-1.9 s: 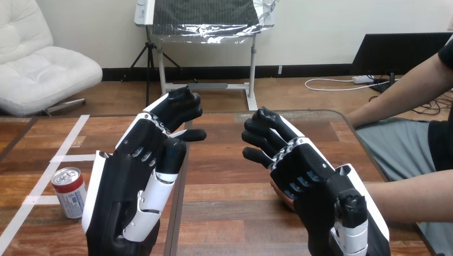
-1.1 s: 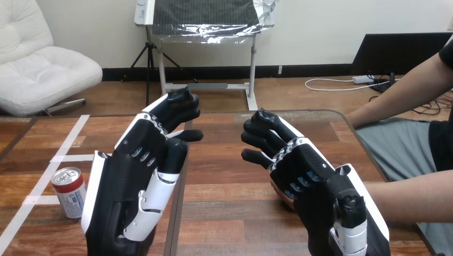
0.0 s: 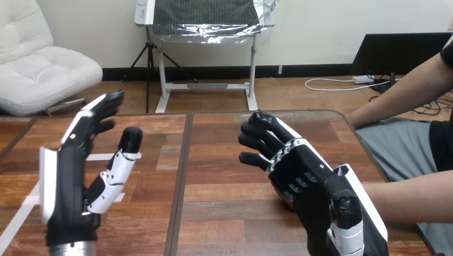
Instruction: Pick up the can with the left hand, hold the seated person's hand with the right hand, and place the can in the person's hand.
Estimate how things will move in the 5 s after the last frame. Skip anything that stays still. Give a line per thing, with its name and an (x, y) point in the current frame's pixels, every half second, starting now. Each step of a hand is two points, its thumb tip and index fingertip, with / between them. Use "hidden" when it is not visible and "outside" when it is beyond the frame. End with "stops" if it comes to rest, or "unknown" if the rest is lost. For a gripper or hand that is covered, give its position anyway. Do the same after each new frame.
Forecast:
left robot hand: (133, 131)/(121, 93) (124, 145)/(95, 110) (115, 143)/(82, 107) (106, 141)/(70, 103) (97, 139)/(57, 100) (94, 137)/(56, 99) (95, 139)/(58, 102) (98, 143)/(63, 107) (102, 149)/(68, 113) (105, 156)/(71, 123) (104, 165)/(71, 139)

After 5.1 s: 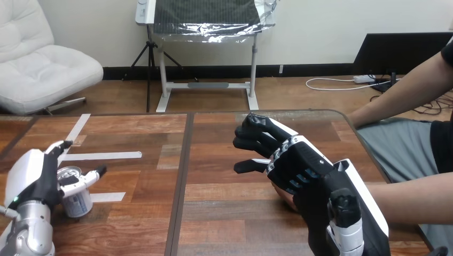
left robot hand: (104, 168)/(71, 143) (102, 172)/(70, 148) (103, 173)/(71, 152) (101, 173)/(70, 154) (98, 178)/(69, 156) (96, 184)/(70, 158) (95, 189)/(71, 160) (94, 188)/(70, 160) (94, 188)/(69, 158) (94, 183)/(71, 157) (92, 178)/(72, 158)
human hand on the right: (341, 119)/(337, 127) (341, 119)/(337, 127) (341, 118)/(337, 127) (339, 116)/(336, 125) (338, 114)/(335, 123) (336, 112)/(334, 120) (334, 108)/(333, 117) (337, 108)/(336, 115) stops

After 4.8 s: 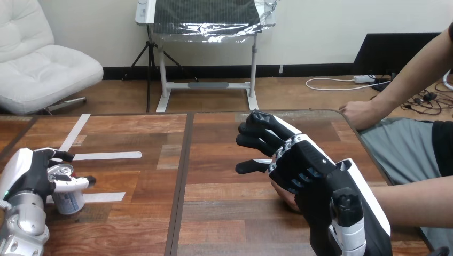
red and white can: (65, 190) (62, 192) (50, 199) (45, 202) stops
left robot hand: (93, 180)/(72, 158) (90, 175)/(72, 158) (89, 172)/(72, 157) (90, 169)/(72, 154) (91, 166)/(73, 152) (91, 163)/(73, 149) (93, 167)/(71, 146) (94, 164)/(62, 137) (94, 157)/(54, 127) (92, 152)/(50, 119) (90, 147)/(46, 111)
right robot hand: (349, 199)/(253, 113) (349, 199)/(253, 112) (349, 199)/(254, 112) (349, 199)/(256, 111) (350, 198)/(257, 110) (350, 197)/(259, 109) (351, 195)/(260, 108) stops

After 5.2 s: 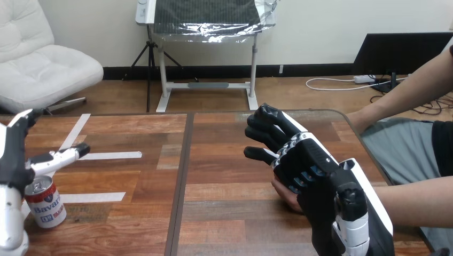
left robot hand: (88, 148)/(42, 111) (81, 160)/(34, 121) (73, 169)/(25, 127) (74, 176)/(26, 132) (74, 180)/(27, 136) (75, 185)/(27, 143) (73, 194)/(26, 155) (72, 200)/(26, 162) (73, 203)/(27, 166) (75, 210)/(33, 174) (74, 217)/(33, 179)

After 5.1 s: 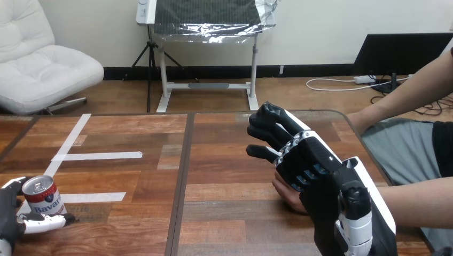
left robot hand: (74, 219)/(33, 180) (76, 216)/(38, 178) (75, 213)/(39, 178) (72, 211)/(38, 179) (69, 210)/(37, 181) (63, 210)/(34, 182) (58, 210)/(31, 183) (62, 208)/(30, 185) (63, 208)/(32, 185) (66, 208)/(33, 185) (71, 204)/(37, 181)

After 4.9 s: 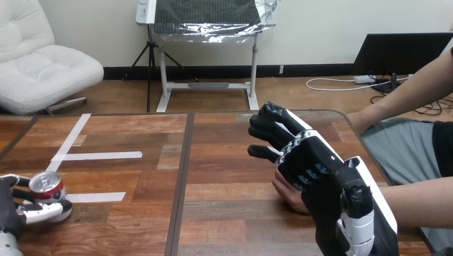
red and white can: (51, 197) (54, 192) (61, 189) (76, 181) (91, 173) (104, 161) (115, 157) (127, 158) (139, 160) (144, 162) (147, 163)
left robot hand: (70, 204)/(37, 182) (73, 200)/(40, 177) (80, 199)/(47, 174) (95, 193)/(62, 165) (110, 187)/(78, 156) (123, 175)/(90, 142) (134, 171)/(101, 135) (146, 171)/(113, 136) (157, 174)/(125, 138) (162, 176)/(132, 139) (164, 178)/(135, 139)
right robot hand: (359, 191)/(267, 105) (358, 191)/(266, 106) (342, 193)/(260, 108) (306, 194)/(254, 117) (270, 195)/(247, 127) (279, 175)/(266, 112) (282, 167)/(276, 100) (287, 161)/(285, 93) (298, 168)/(296, 96) (312, 186)/(304, 116) (317, 201)/(307, 138)

